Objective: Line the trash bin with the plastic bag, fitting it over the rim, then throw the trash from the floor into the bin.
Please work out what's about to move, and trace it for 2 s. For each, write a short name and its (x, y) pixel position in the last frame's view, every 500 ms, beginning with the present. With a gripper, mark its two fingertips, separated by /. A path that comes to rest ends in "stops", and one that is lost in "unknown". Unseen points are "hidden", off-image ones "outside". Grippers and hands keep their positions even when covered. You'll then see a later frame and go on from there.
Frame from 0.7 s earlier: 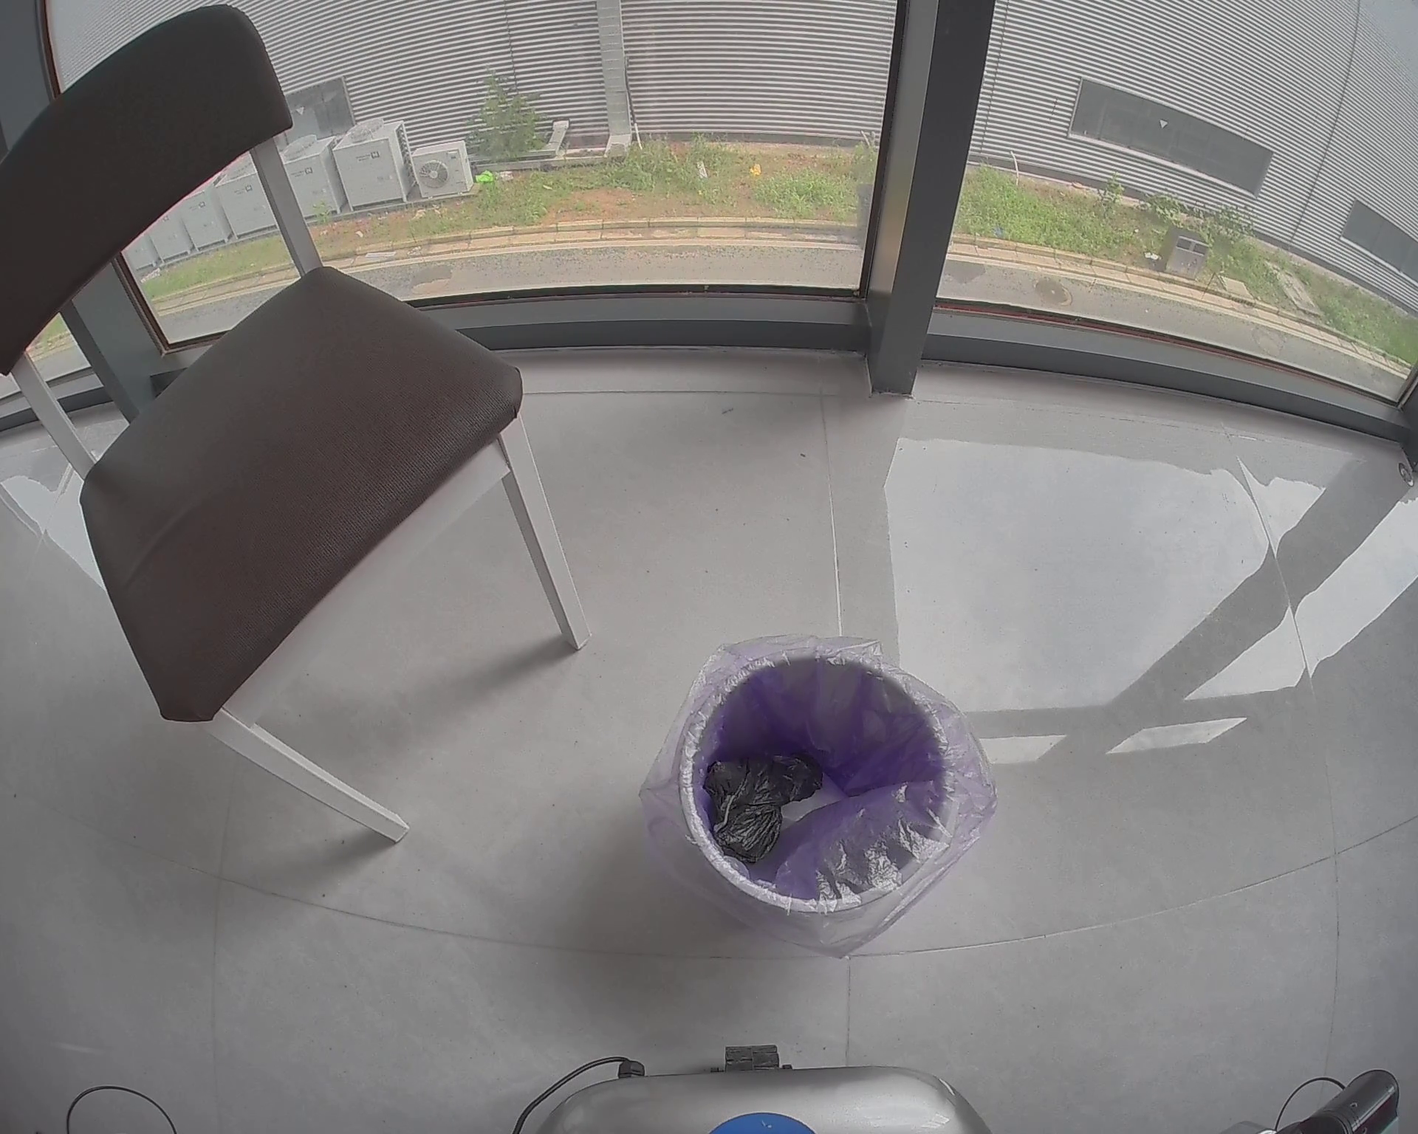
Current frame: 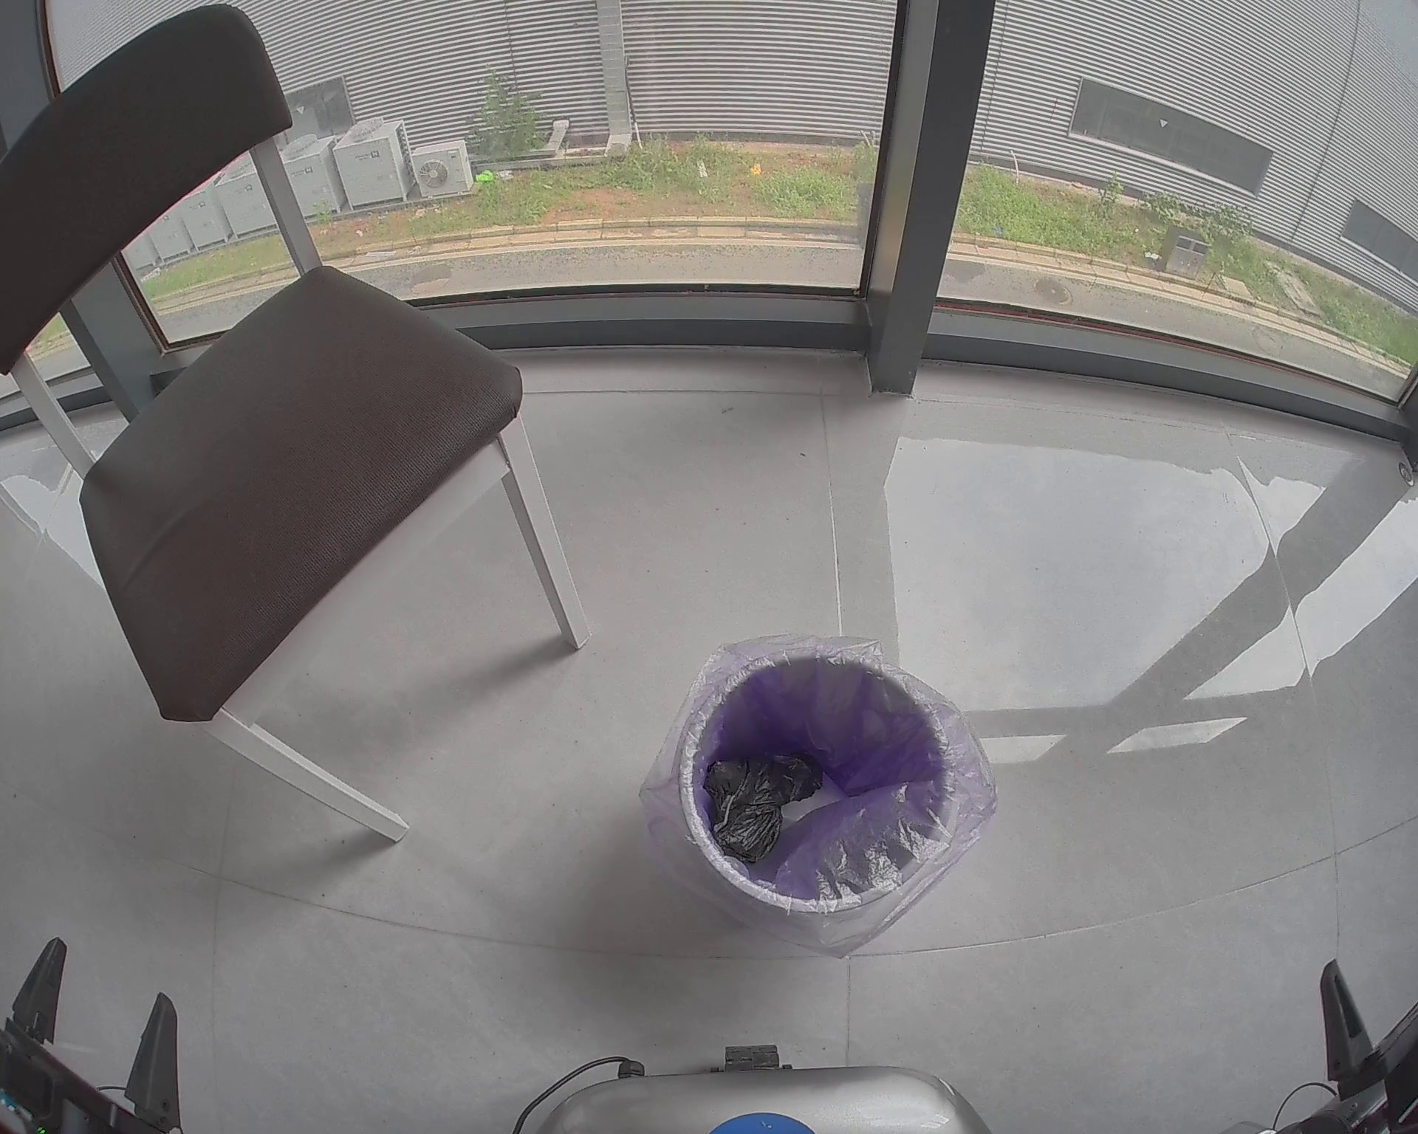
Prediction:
robot's right gripper: (1334, 960)/outside (1352, 935)/outside (1328, 961)/(1403, 905) (1342, 946)/(1413, 901) (1335, 953)/(1409, 901)

